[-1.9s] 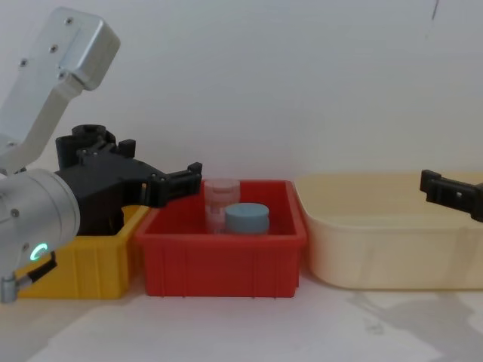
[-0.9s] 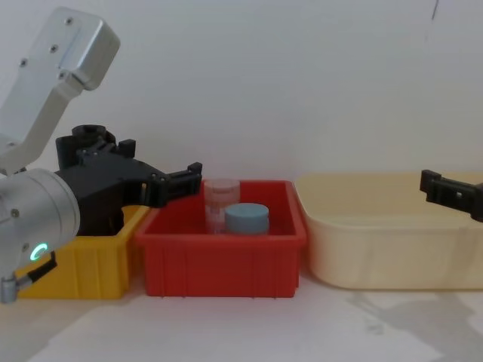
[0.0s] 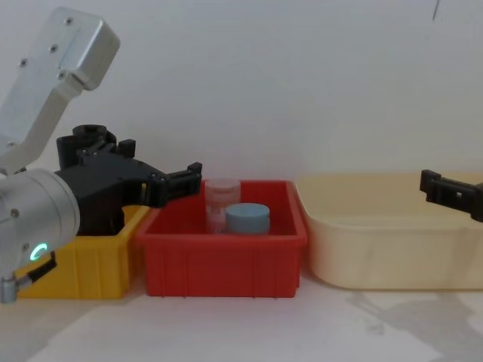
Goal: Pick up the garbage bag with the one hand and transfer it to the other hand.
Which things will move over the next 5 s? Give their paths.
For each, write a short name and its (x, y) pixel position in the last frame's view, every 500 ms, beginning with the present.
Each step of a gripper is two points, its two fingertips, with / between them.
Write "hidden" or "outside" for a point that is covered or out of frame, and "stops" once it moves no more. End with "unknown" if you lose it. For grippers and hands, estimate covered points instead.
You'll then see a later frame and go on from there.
black garbage bag roll: (86, 205) (86, 205) (86, 205) (86, 205) (86, 205) (86, 205) (86, 205) (98, 204) (108, 204) (93, 201) (76, 161)
robot's left gripper: (139, 145)/(201, 171) (132, 149)/(195, 174) (98, 147)/(165, 166) (56, 151)/(124, 169) (29, 158)/(95, 176) (30, 157)/(92, 175) (51, 165)/(107, 182) (85, 171)/(132, 189) (121, 179)/(146, 191) (111, 182)/(131, 193) (94, 140)/(113, 152)

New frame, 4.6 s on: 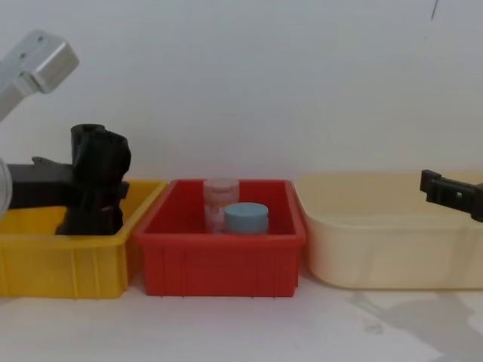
black garbage bag roll: (90, 200) (72, 151) (94, 94) (168, 60) (229, 52) (266, 56) (303, 60) (340, 64) (345, 66) (343, 66) (357, 65)
robot's left gripper: (108, 177)/(128, 188) (91, 128)/(110, 140) (109, 69)/(129, 78) (180, 33)/(201, 37) (240, 26)/(260, 28) (299, 31)/(319, 32) (328, 37)/(349, 37) (355, 31)/(376, 30) (365, 30)/(386, 28) (369, 29)/(392, 28) (354, 31)/(401, 27)
robot's right gripper: (424, 176)/outside (424, 176)/outside (424, 176)/outside (399, 154)/(464, 140) (343, 118)/(399, 98) (308, 100)/(360, 79) (289, 96)/(339, 76) (284, 99)/(334, 85) (289, 96)/(328, 90) (296, 96)/(321, 92) (312, 94)/(338, 92)

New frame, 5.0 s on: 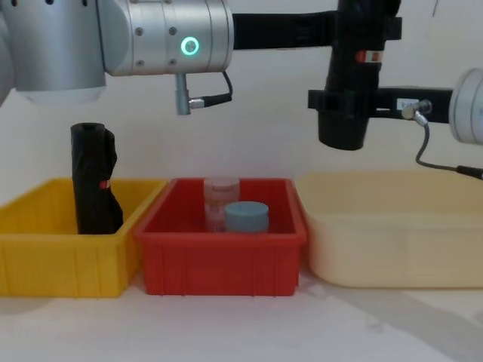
black garbage bag roll: (357, 65) (381, 69) (396, 102) (393, 199) stops
robot's left gripper: (354, 31)/(401, 27) (312, 28)/(366, 25) (257, 26)/(311, 24) (221, 31)/(277, 29) (212, 32)/(267, 30) (201, 40)/(257, 39) (166, 65)/(222, 68) (153, 75)/(210, 79) (149, 77)/(206, 83) stops
robot's right gripper: (312, 94)/(338, 92) (338, 97)/(365, 96) (359, 115)/(385, 112) (357, 126)/(401, 119) (362, 114)/(414, 107) (347, 70)/(399, 64) (285, 80)/(339, 76) (243, 96)/(299, 91) (208, 134)/(265, 123) (183, 164)/(239, 149) (183, 193)/(237, 173)

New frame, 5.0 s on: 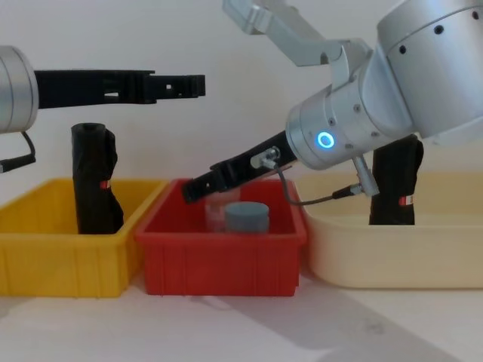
toothpick jar with blue lid: (247, 241) (247, 241) (247, 241) (247, 241) (247, 241) (245, 237) (243, 213) (253, 151) (282, 103) (336, 172) (361, 228)
robot's right gripper: (183, 193)/(237, 173) (195, 196)/(247, 176) (205, 202)/(256, 183) (211, 210)/(260, 191) (213, 223)/(261, 203) (214, 220)/(252, 205) (215, 200)/(249, 189) (221, 132)/(256, 128) (265, 62)/(300, 62) (291, 47)/(338, 45) (308, 35)/(362, 31)

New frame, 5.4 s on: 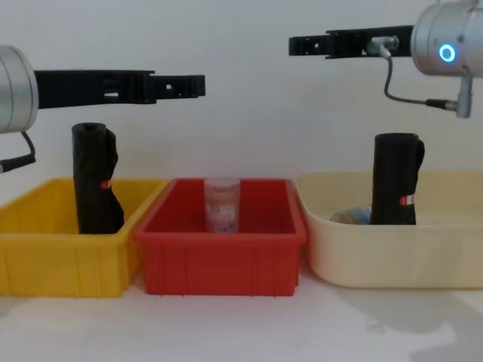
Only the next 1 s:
robot's right gripper: (290, 43)/(344, 40) (259, 69)/(315, 67) (246, 77)/(303, 75)

